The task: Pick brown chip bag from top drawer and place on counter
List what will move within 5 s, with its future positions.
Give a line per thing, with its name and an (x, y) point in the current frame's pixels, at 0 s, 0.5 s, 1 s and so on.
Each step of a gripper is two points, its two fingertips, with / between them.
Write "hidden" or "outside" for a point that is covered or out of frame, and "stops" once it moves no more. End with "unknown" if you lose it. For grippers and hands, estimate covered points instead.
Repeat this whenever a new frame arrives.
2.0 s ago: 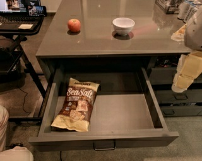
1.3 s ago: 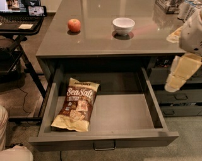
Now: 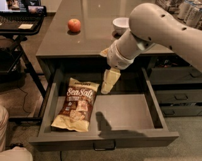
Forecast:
brown chip bag: (78, 105) (78, 105) (78, 105) (78, 105) (78, 105) (77, 105) (76, 106) (76, 105) (77, 105) (81, 103) (92, 99)
robot gripper: (104, 92)/(101, 54) (99, 95)/(95, 58) (91, 99)/(86, 63) (86, 103)/(81, 69) (82, 109)/(78, 75) (80, 111)/(77, 82) (77, 113)/(75, 87) (77, 111)/(76, 91) (77, 110)/(76, 94) (80, 106)/(80, 93) (92, 100)/(92, 86)

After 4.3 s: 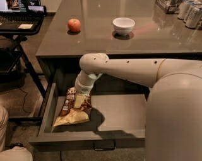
brown chip bag: (77, 105) (88, 100) (100, 96) (105, 87) (99, 68) (92, 49) (83, 39) (75, 34) (73, 33) stops
robot gripper: (76, 108)/(77, 96) (88, 102)/(88, 89) (99, 95)/(99, 81) (105, 84)/(105, 70) (98, 66)/(99, 51) (92, 47)/(94, 33) (84, 37)/(87, 24) (77, 32)/(81, 21) (75, 30)/(79, 20) stops

